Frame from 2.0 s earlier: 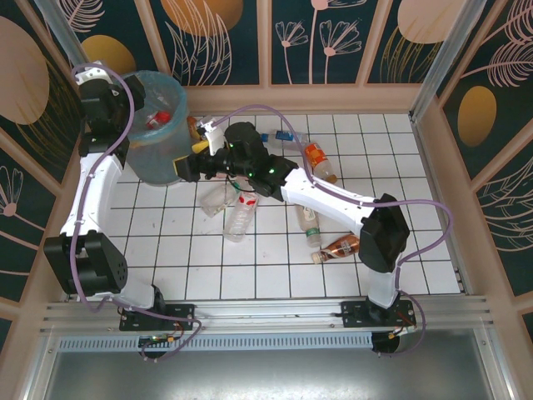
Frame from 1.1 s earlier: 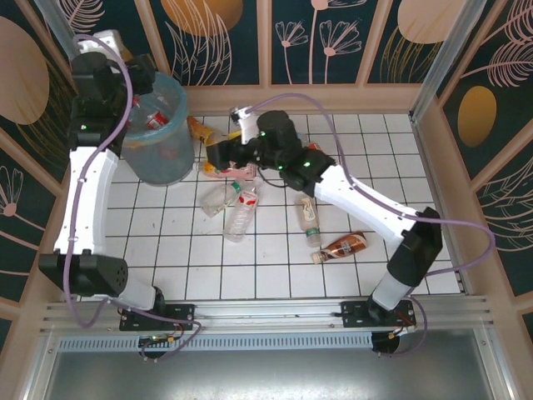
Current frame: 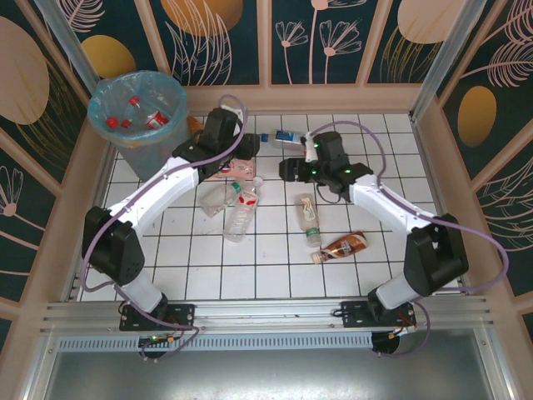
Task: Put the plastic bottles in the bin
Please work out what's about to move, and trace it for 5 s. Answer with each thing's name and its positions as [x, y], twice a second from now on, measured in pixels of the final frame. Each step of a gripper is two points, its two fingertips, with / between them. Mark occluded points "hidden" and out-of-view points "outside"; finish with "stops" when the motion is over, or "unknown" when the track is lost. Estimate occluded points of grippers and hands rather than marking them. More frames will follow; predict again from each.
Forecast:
clear bottle with red and white label: [242, 211] [242, 211] [242, 213] [249, 204] [256, 195] [258, 190] [258, 190] [244, 150] [155, 63] [130, 107] [135, 123]
robot's left gripper: [240, 138]/[255, 139] [197, 136]/[216, 136] [185, 142]/[205, 142] [191, 144]/[212, 144] [222, 117]/[244, 118] [251, 132]/[266, 133] [258, 139]/[265, 139] [229, 91]/[235, 91] [106, 2]/outside [86, 54]/[96, 50] [115, 107]/[123, 105]
robot's right gripper: [282, 169]/[301, 168] [232, 204]/[257, 204] [232, 213]/[257, 213] [242, 216]/[261, 215] [253, 206]/[269, 201] [253, 201]/[266, 193] [253, 203]/[266, 194] [250, 189]/[275, 176] [245, 170]/[272, 161] [226, 177]/[250, 168] [225, 178]/[249, 169]

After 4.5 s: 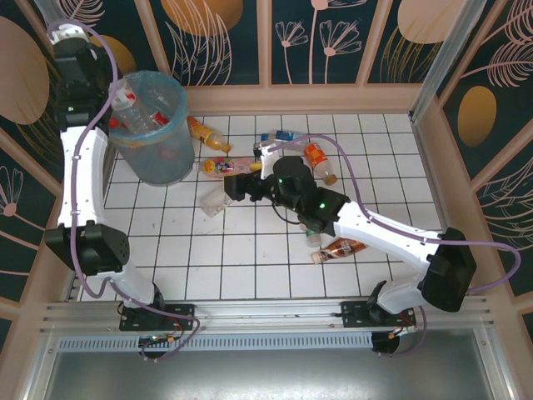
cola bottle with red cap: [154, 120] [155, 122] [161, 123] [165, 125] [165, 126] [165, 126] [165, 126] [165, 126] [165, 126] [165, 126] hidden
clear bottle with red and white label: [130, 107] [135, 123] [141, 134] [148, 143] [153, 147] [153, 148] [153, 148] [153, 148] [153, 148] hidden hidden
pink bottle: [227, 168] [227, 168] [228, 168] [229, 168] [229, 168] [229, 168] [229, 167] [228, 167] [228, 166] [238, 160] [256, 146]
robot's left gripper: [87, 55]/[96, 51] [115, 107]/[124, 105] [125, 117]/[133, 116] [128, 121]/[137, 120] [103, 82]/[126, 78] [125, 73]/[149, 72] [193, 134]/[211, 136] [195, 146]/[213, 147] [192, 147]/[212, 148] [189, 128]/[210, 129] [210, 83]/[229, 82]
robot's right gripper: [226, 177]/[250, 168] [225, 178]/[249, 169] [227, 183]/[251, 175] [225, 186]/[249, 178] [222, 184]/[246, 176] [238, 167]/[260, 157] [234, 165]/[253, 152] [237, 176]/[254, 162] [241, 175]/[252, 164] [251, 166]/[264, 154] [274, 163]/[290, 151]

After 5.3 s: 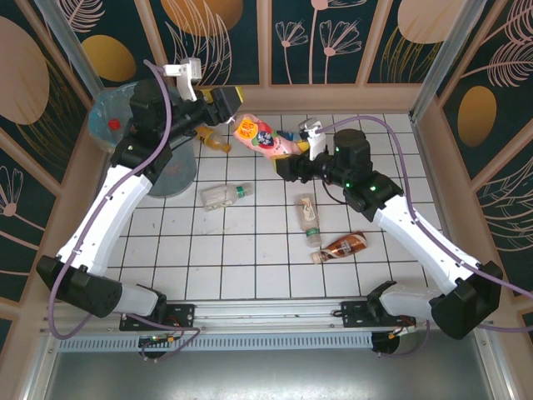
pink bottle: [264, 138] [266, 137] [219, 122] [171, 107] [146, 105] [154, 123] hidden hidden [159, 129] hidden [155, 127]
robot's left gripper: [224, 91]/[240, 89] [233, 101]/[238, 101] [200, 61]/[204, 60] [100, 15]/[109, 13] [131, 81]/[139, 80] [149, 110]/[155, 110] [153, 111]/[159, 110] [153, 107]/[159, 107] [149, 109]/[156, 108] [142, 115]/[167, 112] [116, 104]/[148, 100]
robot's right gripper: [275, 158]/[291, 147] [276, 156]/[291, 147] [271, 151]/[294, 139] [244, 146]/[264, 133] [234, 158]/[254, 145] [235, 164]/[256, 151] [233, 169]/[254, 157] [226, 166]/[247, 155] [218, 165]/[238, 155] [215, 147]/[236, 139] [231, 148]/[247, 145]

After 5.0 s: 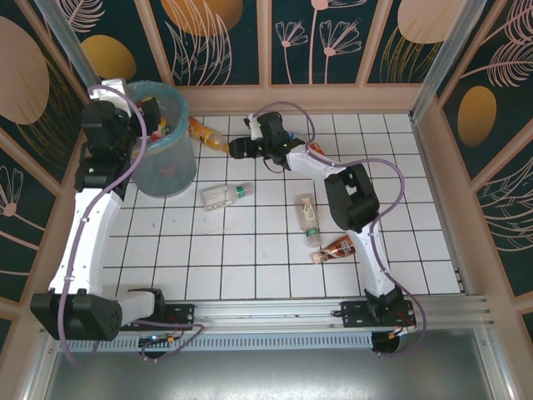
orange juice bottle: [207, 135] [207, 135] [206, 135] [206, 135] [207, 134] [214, 131] stops
robot's left gripper: [116, 104]/[148, 100] [136, 126]/[165, 124] [136, 124]/[165, 123] [140, 129]/[168, 128] stops
robot's right gripper: [231, 148]/[247, 144] [226, 151]/[238, 150] [219, 149]/[230, 150] [219, 148]/[228, 149] [221, 149]/[226, 150] [228, 154]/[230, 155] [225, 147]/[233, 149] [217, 150]/[226, 152] [213, 151]/[222, 154] stops

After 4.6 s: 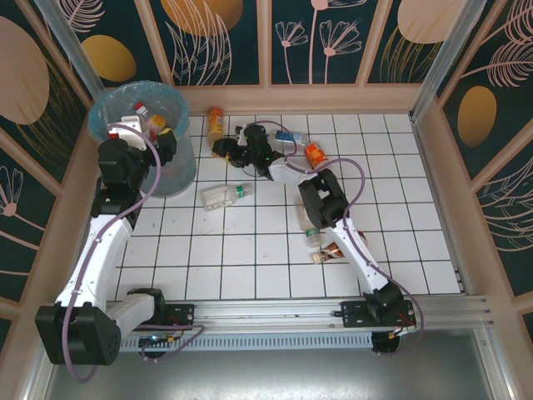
orange juice bottle: [216, 130] [216, 130] [216, 130] [216, 130] [217, 134] [220, 139] [236, 138] [241, 137] [243, 161] [233, 173] [227, 154]
robot's left gripper: [138, 132]/[166, 130] [138, 132]/[166, 130] [138, 132]/[166, 131] [138, 133]/[167, 131] [138, 133]/[167, 131] [138, 133]/[166, 131] [137, 127]/[169, 133] [190, 135]/[210, 163] [228, 149]/[234, 175] [240, 159]/[241, 177] [233, 142]/[239, 155]
robot's right gripper: [212, 149]/[220, 155] [213, 148]/[221, 156] [212, 148]/[220, 156] [211, 148]/[218, 157] [211, 151]/[216, 157] [214, 157]/[217, 161] [235, 162]/[238, 165] [252, 167]/[255, 171] [262, 188]/[264, 192] [257, 202]/[259, 206] [271, 163]/[277, 178]

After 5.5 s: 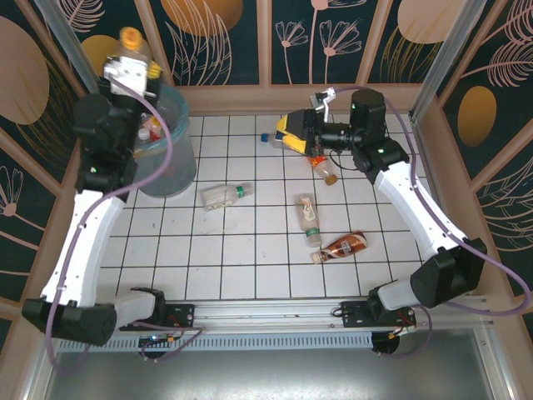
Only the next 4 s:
bin with blue liner: [145, 138] [145, 138] [145, 138] [145, 138] [145, 138] [145, 138] [141, 139] [137, 140] [132, 141]
orange juice bottle: [133, 65] [113, 94] [124, 96] [133, 103] [140, 117] [147, 131] [146, 134] [143, 136] [140, 137]
robot's left gripper: [126, 56]/[151, 63] [106, 98]/[128, 94] [125, 91]/[143, 89] [115, 101]/[137, 99] [105, 106]/[139, 101] [100, 56]/[115, 53] [148, 82]/[156, 81] [150, 119]/[153, 118] [145, 120]/[155, 117]
robot's right gripper: [277, 127]/[283, 140] [269, 141]/[277, 154] [262, 148]/[271, 161] [255, 156]/[265, 168] [235, 166]/[249, 175] [237, 169]/[250, 178] [232, 174]/[245, 183] [229, 177]/[243, 185] [228, 178]/[242, 187]

